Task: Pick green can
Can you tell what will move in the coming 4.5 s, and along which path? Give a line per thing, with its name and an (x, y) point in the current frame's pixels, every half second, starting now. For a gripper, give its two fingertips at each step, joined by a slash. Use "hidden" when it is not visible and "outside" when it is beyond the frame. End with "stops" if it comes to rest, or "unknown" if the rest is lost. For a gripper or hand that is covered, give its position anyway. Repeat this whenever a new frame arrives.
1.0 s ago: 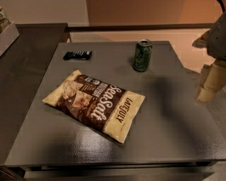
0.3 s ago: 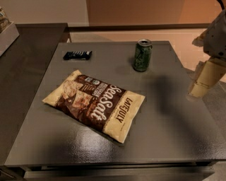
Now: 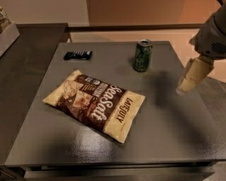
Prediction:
green can: (142, 56) (142, 56) (142, 56) (142, 56) (142, 56) (142, 56) (142, 56) (143, 55) (144, 52) (145, 45)
robot gripper: (180, 92)/(182, 76) (169, 80)/(173, 66) (160, 71)/(164, 59) (151, 67)/(156, 55) (145, 64)/(150, 53) (140, 61)/(145, 51) (136, 60)/(141, 50) (136, 58)/(140, 49) (139, 54)/(142, 48) (139, 48)/(143, 41)

